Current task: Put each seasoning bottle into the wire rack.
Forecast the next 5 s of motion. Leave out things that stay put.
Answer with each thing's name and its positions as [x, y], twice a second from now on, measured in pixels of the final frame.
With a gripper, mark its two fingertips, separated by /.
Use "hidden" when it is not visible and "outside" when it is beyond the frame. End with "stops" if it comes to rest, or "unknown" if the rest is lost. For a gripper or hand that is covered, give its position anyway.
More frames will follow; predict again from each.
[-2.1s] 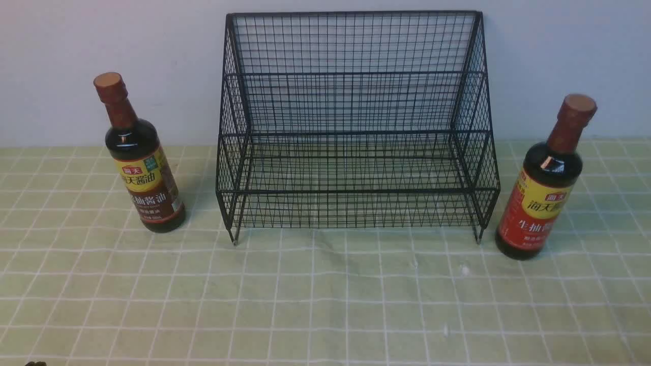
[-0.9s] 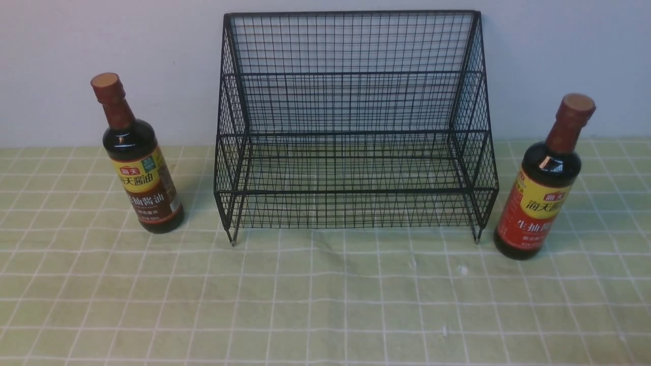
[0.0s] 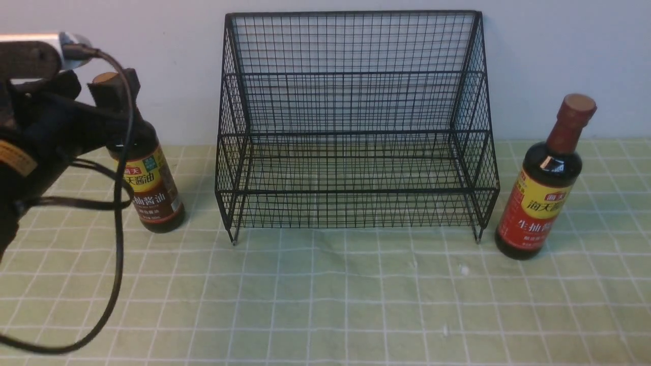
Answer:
soy sauce bottle with brown label: [141, 164] [140, 161] [138, 162] [136, 163] [136, 164] [136, 164] [125, 143] [117, 47] [229, 38] [260, 101] [267, 113]
robot's left gripper: [82, 79]/[133, 79] [96, 69]/[143, 67] [97, 67]/[144, 65] [83, 56]/[135, 57] [67, 68]/[119, 66] [83, 92]/[128, 91] [99, 94]/[125, 94] outside outside [249, 34]/[271, 37] [240, 21]/[271, 25]

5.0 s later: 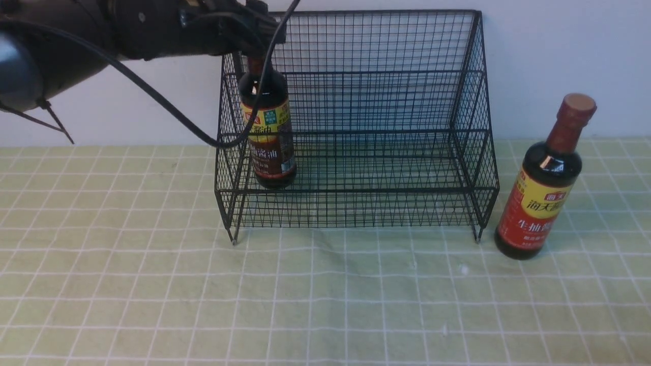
soy sauce bottle with brown label: [267, 113] [280, 113] stops
robot's left gripper: [240, 21]/[271, 25] outside [7, 86]/[7, 86] outside outside outside stops
robot's right gripper: outside outside outside outside outside outside outside outside outside outside [647, 118]/outside

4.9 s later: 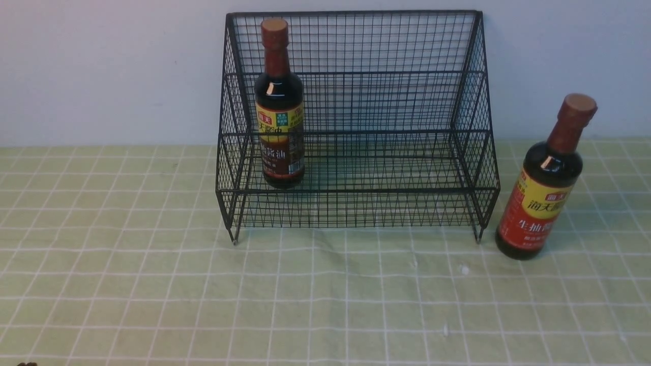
soy sauce bottle with red label: [544, 186] [544, 186] [542, 185] [557, 186] [535, 50] [465, 90] [450, 136] [449, 142] stops
robot's right gripper: outside [536, 115]/[586, 108] [523, 124]/[571, 116] [557, 128]/[583, 124] outside [447, 11]/[471, 6] [445, 90]/[467, 85] [445, 83]/[484, 74] outside outside outside

